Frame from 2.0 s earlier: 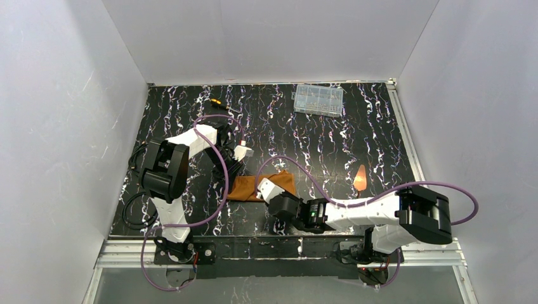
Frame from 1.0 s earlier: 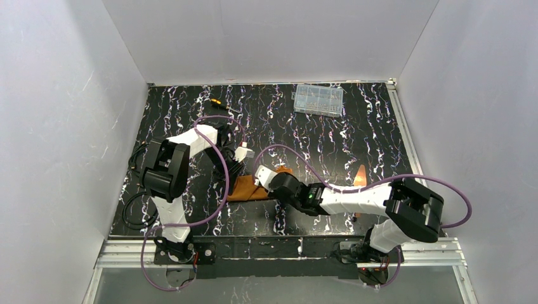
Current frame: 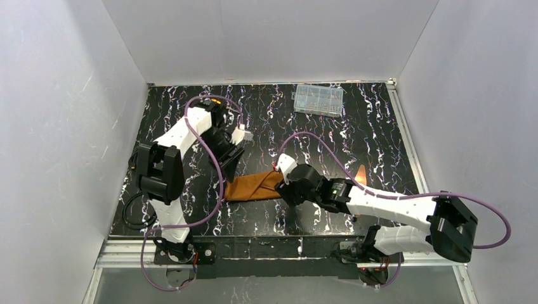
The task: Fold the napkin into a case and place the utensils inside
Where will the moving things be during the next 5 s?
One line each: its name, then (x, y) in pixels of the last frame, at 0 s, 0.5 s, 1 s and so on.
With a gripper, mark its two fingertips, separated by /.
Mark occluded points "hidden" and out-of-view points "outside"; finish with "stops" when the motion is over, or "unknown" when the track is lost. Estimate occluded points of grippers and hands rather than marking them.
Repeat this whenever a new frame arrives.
left gripper: (228, 180)/(233, 181) (250, 166)/(256, 167) (261, 171)/(266, 172) (264, 174)/(269, 175) stops

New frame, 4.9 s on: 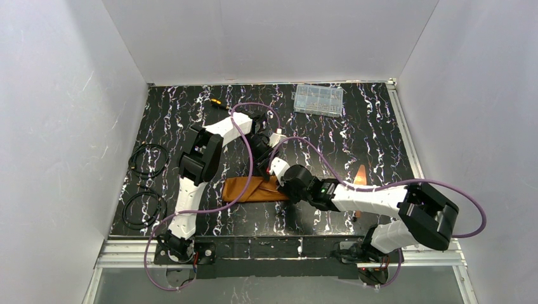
copper broad-bladed utensil: (359, 191) (359, 191) (359, 191) (359, 191) (359, 191) (359, 191) (359, 191) (359, 191) (359, 191) (352, 195) (333, 183)
left gripper: (264, 176)/(268, 177) (264, 176)/(268, 177) (264, 178)/(268, 179) (264, 180)/(268, 181) (264, 181)/(268, 181) (264, 181)/(268, 182) (263, 179)/(267, 181) (260, 170)/(265, 172) (255, 157)/(260, 159) (252, 151)/(257, 154) (253, 149)/(259, 152)
right gripper: (281, 193)/(284, 190) (280, 193)/(283, 190) (283, 194)/(286, 191) (286, 194)/(290, 192) (286, 192)/(290, 190) (281, 190)/(288, 190) (283, 184)/(289, 172) (306, 173)/(310, 156) (341, 175)/(354, 181) (344, 191)/(352, 195) (329, 187)/(333, 190)

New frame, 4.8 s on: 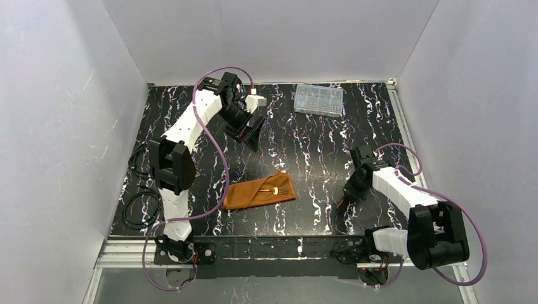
copper broad-bladed utensil: (346, 199) (312, 158) (281, 120) (276, 115) (285, 124) (283, 140) (282, 149) (283, 154) (281, 154) (289, 172) (292, 186)
left gripper: (250, 148)/(256, 150) (257, 152)/(262, 154) (261, 162)/(268, 163) (255, 156)/(262, 156) (253, 155)/(257, 155) (252, 167)/(256, 167) (251, 174)/(254, 174) (248, 178)/(252, 178) (248, 177)/(251, 178) (236, 182)/(240, 183) (225, 191)/(229, 193)
right gripper: (344, 200)/(348, 202) (307, 167)/(310, 170) (271, 137)/(274, 141) (263, 133)/(267, 138) (259, 138)/(278, 121) (292, 128)/(300, 128) (302, 133)/(306, 136) (303, 138)/(307, 142) (298, 143)/(302, 147) (303, 162)/(306, 166) (306, 176)/(310, 179)

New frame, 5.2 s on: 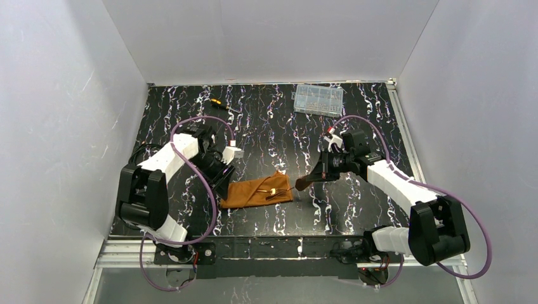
orange-brown napkin: (257, 191) (257, 191) (257, 191) (256, 192) (249, 194) (248, 194) (249, 194) (248, 195) stops
copper fork: (266, 191) (266, 191) (266, 191) (265, 192) (258, 195) (257, 195) stops
copper broad-bladed utensil: (291, 187) (285, 183) (280, 182) (273, 185) (263, 190) (262, 191) (264, 192) (263, 193) (259, 195) (254, 194) (253, 195)
left gripper: (222, 197)/(226, 198) (220, 193)/(224, 195) (220, 193)/(224, 194) (220, 193)/(224, 194) (217, 191)/(221, 192) (214, 188)/(218, 189) (210, 188)/(214, 189) (208, 193)/(212, 192) stops
right gripper: (306, 177)/(309, 181) (300, 173)/(304, 176) (297, 173)/(300, 177) (289, 176)/(292, 180) (278, 182)/(281, 185) (278, 184)/(281, 187) (279, 185)/(282, 189) (277, 187)/(281, 191) (273, 189)/(276, 193) (266, 188)/(270, 193) (263, 189)/(270, 194)

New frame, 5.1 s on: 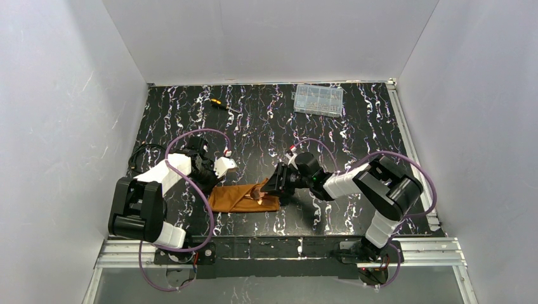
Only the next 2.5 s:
left gripper: (207, 195)/(211, 194) (201, 179)/(208, 181) (196, 164)/(205, 168) (194, 155)/(204, 159) (197, 155)/(208, 156) (200, 153)/(212, 152)
right gripper: (262, 189)/(271, 195) (286, 176)/(295, 181) (309, 163)/(320, 167) (327, 158)/(338, 162) (334, 167)/(345, 169) (343, 170)/(353, 173)

